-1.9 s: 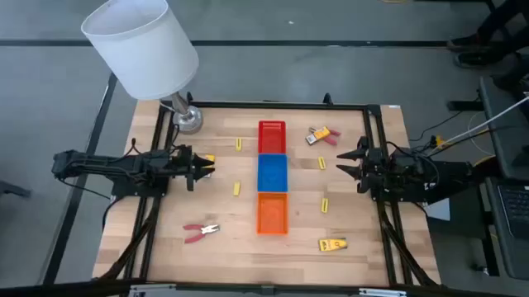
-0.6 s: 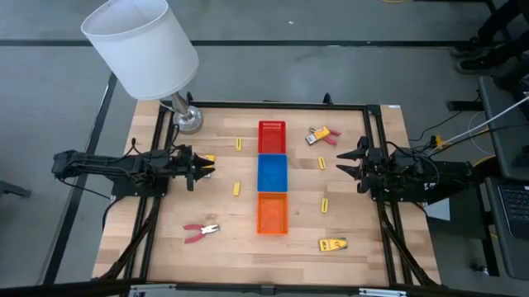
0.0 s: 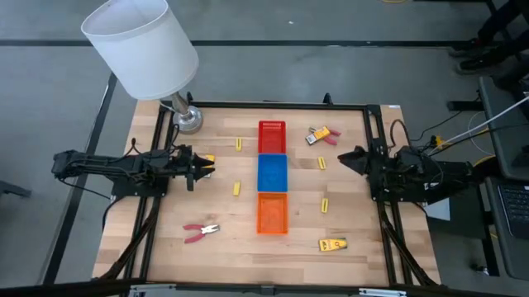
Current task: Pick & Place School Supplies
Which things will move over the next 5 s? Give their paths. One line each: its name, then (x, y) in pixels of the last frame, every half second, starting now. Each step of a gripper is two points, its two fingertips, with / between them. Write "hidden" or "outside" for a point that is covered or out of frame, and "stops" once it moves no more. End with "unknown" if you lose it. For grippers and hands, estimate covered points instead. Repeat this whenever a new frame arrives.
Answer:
robot's left gripper: (215, 164)/(216, 170) (215, 164)/(216, 170) (213, 149)/(212, 151) (169, 150)/(159, 155) (200, 133)/(196, 139) (210, 153)/(216, 156) (203, 161)/(216, 165) (200, 172)/(213, 174) (200, 166)/(214, 168) (201, 167)/(215, 169) (204, 169)/(216, 171)
robot's right gripper: (340, 159)/(338, 157) (348, 158)/(343, 157) (351, 144)/(346, 141) (364, 142)/(357, 136) (380, 141)/(371, 134) (387, 145)/(375, 137) (379, 144)/(368, 136) stops

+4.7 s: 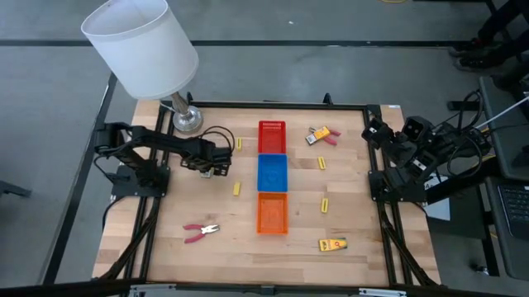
yellow glue tube with grey cap: (207, 166) (210, 166) (212, 166) (249, 170) (260, 164) (273, 171) (275, 177) stops
robot's left gripper: (202, 168)/(215, 171) (206, 169)/(215, 171) (212, 168)/(219, 170) (246, 173)/(252, 174) (259, 168)/(264, 168) (272, 175)/(278, 175) (272, 166)/(278, 166) (260, 140)/(264, 150) (235, 125)/(237, 135) (232, 131)/(233, 142) (231, 131)/(231, 142)
robot's right gripper: (382, 143)/(371, 135) (382, 143)/(371, 135) (383, 142)/(372, 134) (384, 141)/(373, 133) (383, 142)/(372, 134) (384, 144)/(373, 136) (381, 149)/(370, 142) (319, 178)/(318, 171) (304, 162)/(309, 162) (319, 148)/(322, 151) (322, 144)/(326, 148)

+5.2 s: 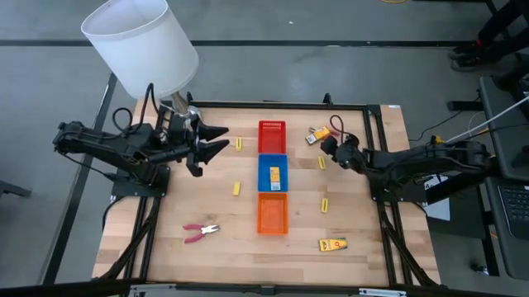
yellow glue tube with grey cap: (317, 135) (317, 135) (317, 135) (317, 135) (317, 135) (317, 134) (316, 134) (305, 141) (288, 158) (278, 168) (275, 172)
robot's left gripper: (228, 130)/(229, 140) (223, 126)/(224, 137) (220, 124)/(220, 134) (220, 123)/(220, 133) (220, 123)/(220, 133) (220, 124)/(219, 134) (220, 124)/(219, 134) (220, 124)/(220, 134) (220, 129)/(221, 139) (220, 135)/(220, 145) (219, 139)/(219, 151)
robot's right gripper: (322, 143)/(326, 147) (314, 142)/(319, 145) (315, 140)/(320, 143) (317, 135)/(322, 138) (316, 138)/(321, 141) (316, 135)/(321, 138) (316, 135)/(320, 137) (308, 139)/(309, 140) (289, 162)/(290, 162) (278, 170)/(280, 170) (279, 171)/(281, 171)

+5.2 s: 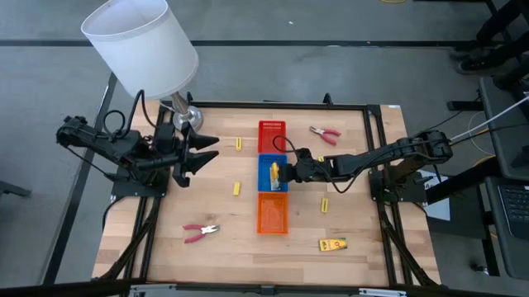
yellow glue tube: (333, 244) (333, 244) (333, 244) (333, 244) (333, 244) (333, 244) (333, 244) (333, 244) (332, 244) (321, 247) (304, 223)
robot's left gripper: (219, 141)/(218, 152) (222, 151)/(223, 162) (221, 153)/(222, 164) stops
robot's right gripper: (278, 172)/(282, 172) (288, 209)/(291, 207) (334, 284)/(332, 278) (328, 266)/(328, 255) (333, 258)/(333, 240) (334, 251)/(334, 235) (333, 253)/(333, 236) (330, 252)/(330, 240) (329, 253)/(330, 241) (319, 256)/(320, 244) (288, 227)/(290, 215)

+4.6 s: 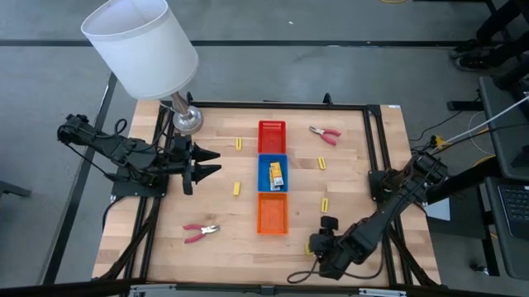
yellow glue tube: (319, 247) (301, 217) (282, 187) (271, 170) (272, 173) (271, 171) (267, 173) stops
robot's left gripper: (220, 156)/(222, 166) (221, 157)/(221, 168) (220, 161)/(220, 171) (219, 161)/(219, 172) (218, 164)/(218, 176) (218, 164)/(217, 176) (217, 166)/(216, 178) (208, 166)/(211, 174) (201, 183)/(209, 186) (224, 189)/(232, 192) (236, 191)/(244, 193)
robot's right gripper: (314, 253)/(314, 241) (282, 214)/(284, 203) (270, 168)/(276, 159) (268, 166)/(276, 163) (269, 171)/(277, 170) (267, 167)/(275, 166) (265, 167)/(276, 165) (264, 185)/(274, 180) (277, 179)/(286, 172) (291, 166)/(298, 158) (303, 157)/(309, 147)

